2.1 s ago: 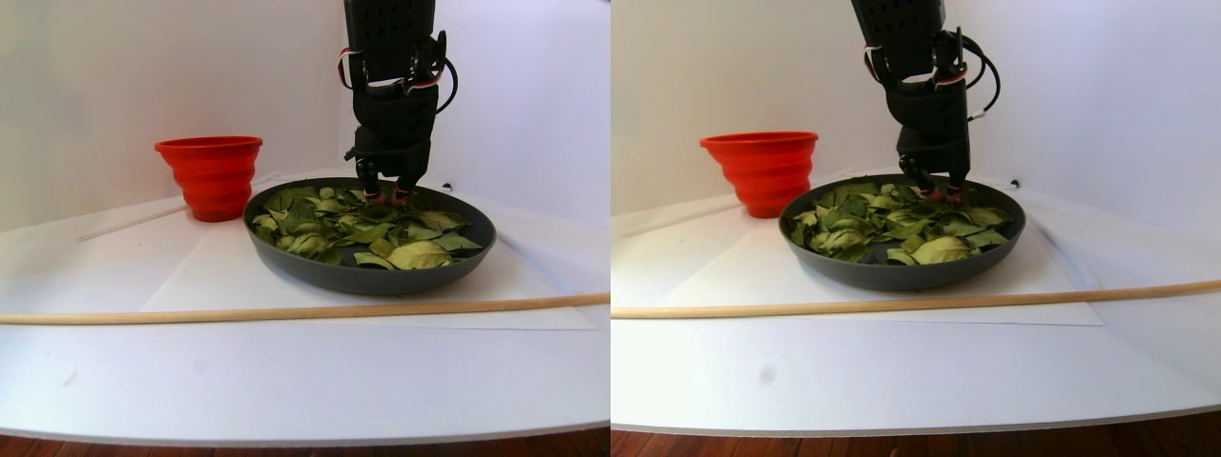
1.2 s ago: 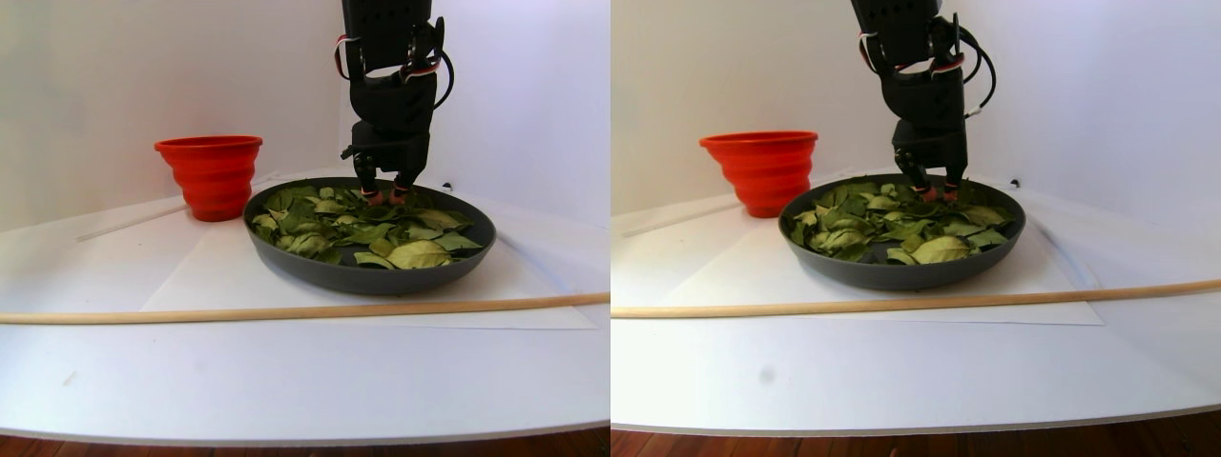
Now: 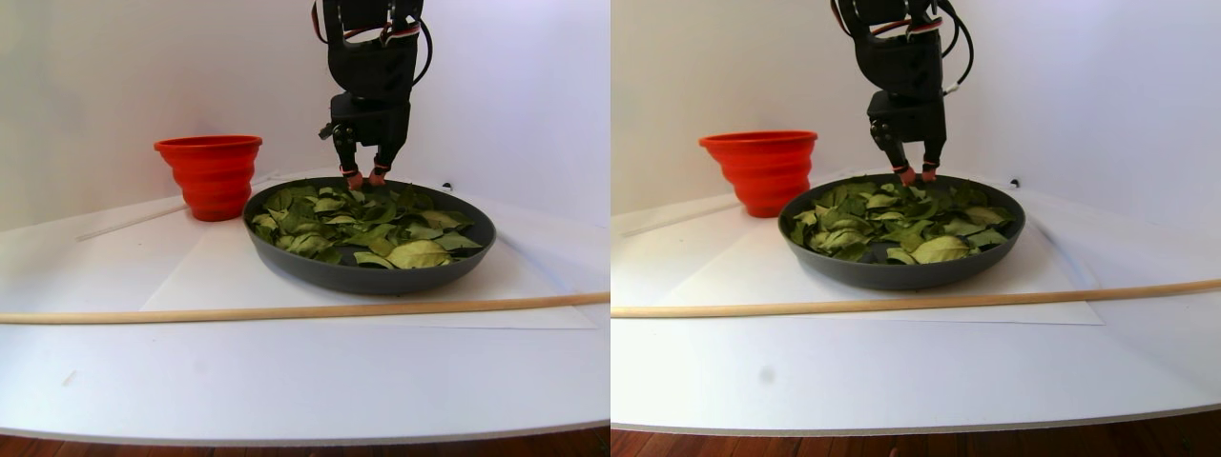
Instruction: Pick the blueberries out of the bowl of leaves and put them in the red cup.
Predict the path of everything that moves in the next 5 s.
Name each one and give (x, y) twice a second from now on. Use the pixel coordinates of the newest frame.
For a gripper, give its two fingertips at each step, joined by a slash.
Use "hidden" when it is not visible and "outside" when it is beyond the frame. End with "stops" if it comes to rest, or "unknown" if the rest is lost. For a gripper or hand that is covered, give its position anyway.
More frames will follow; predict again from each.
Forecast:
black gripper with pink fingertips: (357, 187)/(376, 183) (342, 169)/(361, 168) (327, 160)/(348, 157) (332, 155)/(359, 151) (337, 168)/(364, 164) (341, 182)/(367, 178) (342, 187)/(368, 185) (340, 192)/(368, 192) stops

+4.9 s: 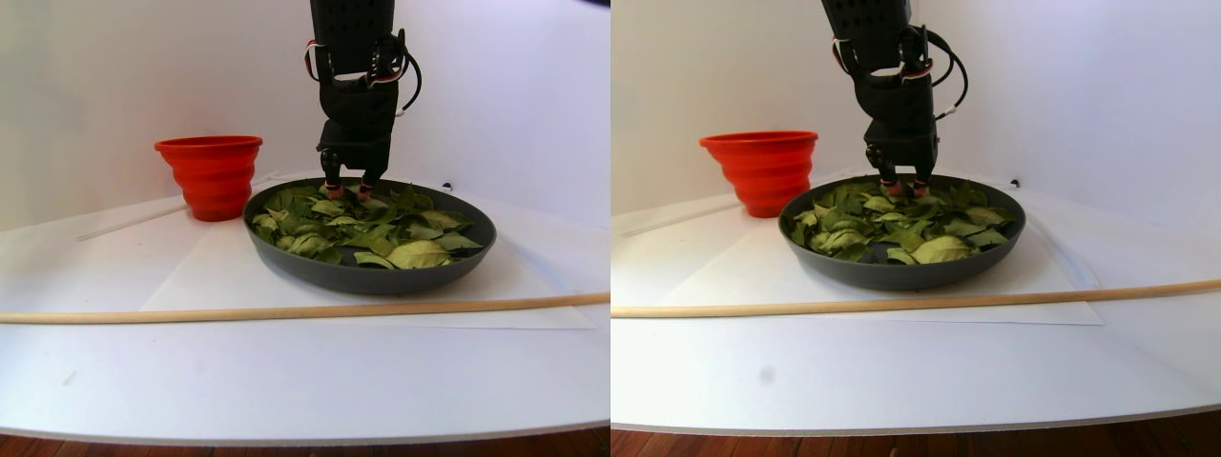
small dark blueberry: hidden hidden (357, 200) (357, 200) (357, 200) (354, 190) (349, 179) (336, 163) (322, 153) (305, 141) (285, 124)
black gripper with pink fingertips: (336, 196)/(364, 198) (340, 198)/(368, 199) (344, 200)/(370, 200) (344, 200)/(369, 200) (345, 200)/(368, 200) (342, 191)/(365, 190) (338, 181)/(360, 179) (326, 165)/(346, 163) (311, 155)/(332, 153) (296, 144)/(317, 142) (276, 126)/(297, 124)

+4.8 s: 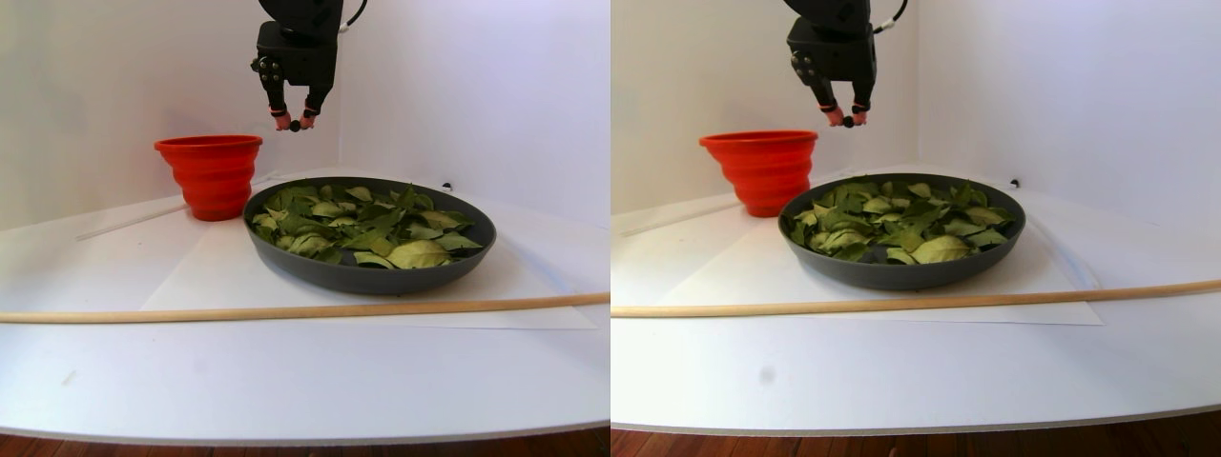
small dark blueberry: (294, 126) (273, 121) (252, 116) (231, 110) hidden hidden hidden hidden hidden hidden hidden
black gripper with pink fingertips: (284, 128)/(305, 126) (263, 123)/(284, 121) (241, 117)/(263, 117) (219, 112)/(242, 112) (214, 120)/(248, 122) (250, 128)/(280, 128) (269, 135)/(301, 135) (291, 142)/(323, 142) (313, 131)/(345, 129) (338, 150)/(372, 147) (357, 158)/(395, 154)

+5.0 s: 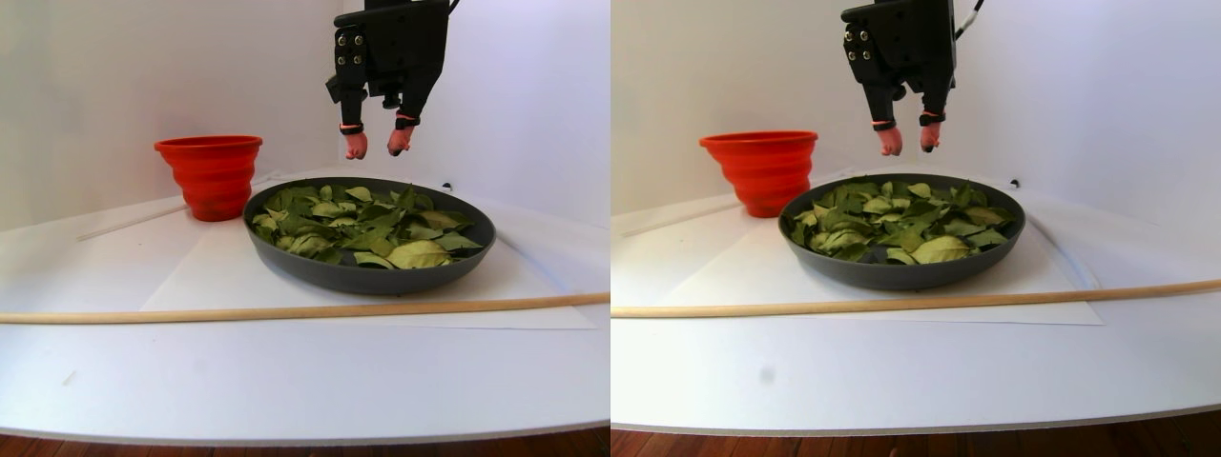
black gripper with pink fingertips: (357, 158)/(395, 154) (378, 158)/(420, 152) (397, 164)/(441, 158) (403, 188)/(445, 183) (408, 211)/(456, 207) (411, 224)/(459, 221) (413, 236)/(461, 232) (406, 241)/(454, 239) (403, 246)/(452, 244) (407, 249)/(454, 249) (418, 249)/(457, 249)

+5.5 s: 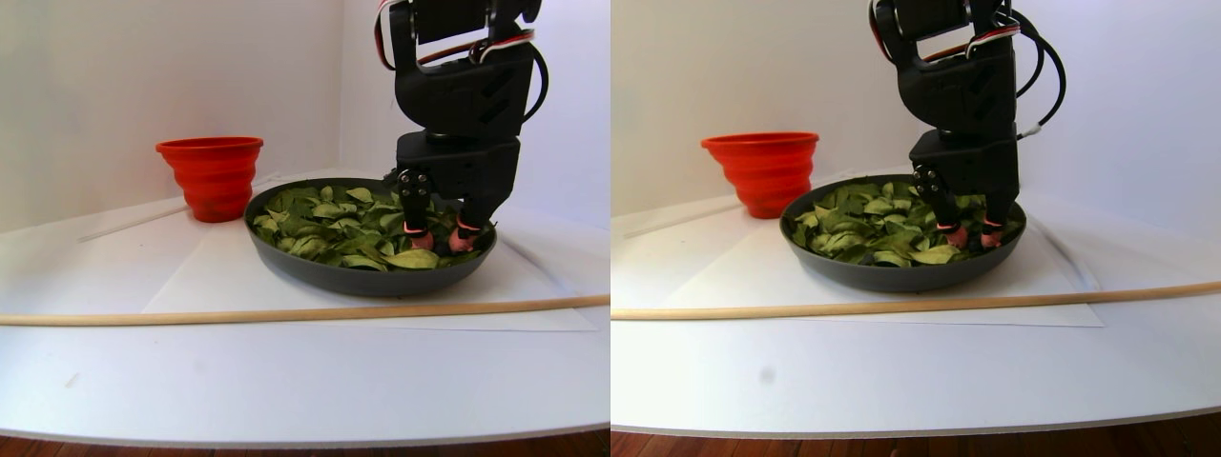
larger dark blueberry: (441, 248) (441, 248) (425, 248) (418, 236) (408, 211) (384, 193) (357, 177) (330, 161) (305, 154) (279, 130) (259, 122)
black gripper with pink fingertips: (422, 249)/(456, 249) (422, 249)/(456, 249) (408, 249)/(443, 251) (401, 240)/(435, 236) (393, 213)/(424, 209) (370, 195)/(400, 191) (343, 179)/(372, 175) (317, 163)/(344, 159) (291, 154)/(318, 152) (265, 130)/(291, 129) (246, 122)/(272, 122)

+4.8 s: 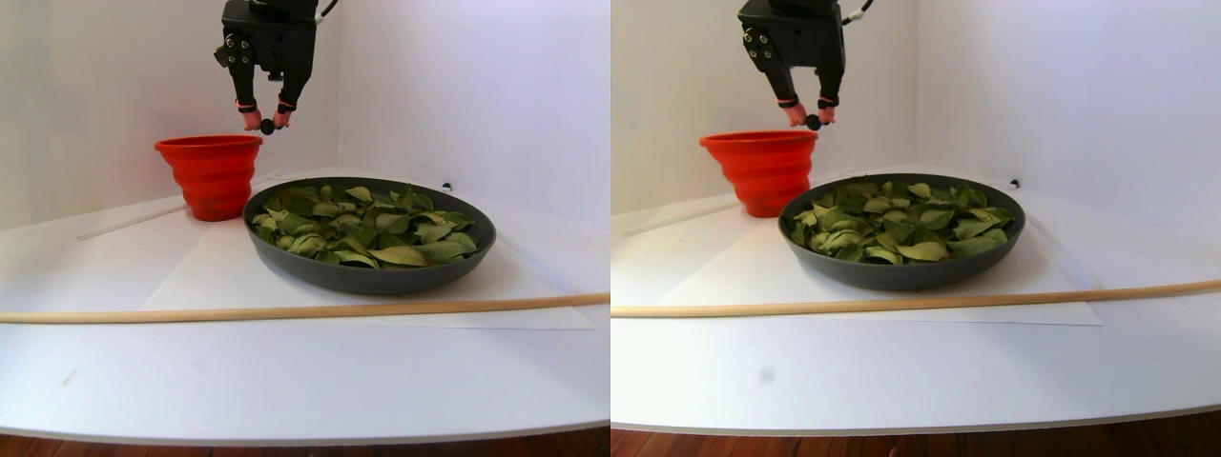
larger dark blueberry: (267, 126) (248, 116) (231, 105) hidden hidden hidden hidden hidden hidden hidden hidden
black gripper with pink fingertips: (254, 126)/(279, 126) (235, 116)/(261, 116) (217, 107)/(244, 105) (225, 114)/(255, 112) (237, 122)/(269, 120) (265, 131)/(298, 129) (295, 137)/(327, 134) (324, 139)/(357, 135) (343, 143)/(378, 137) (359, 158)/(393, 153) (374, 174)/(409, 169)

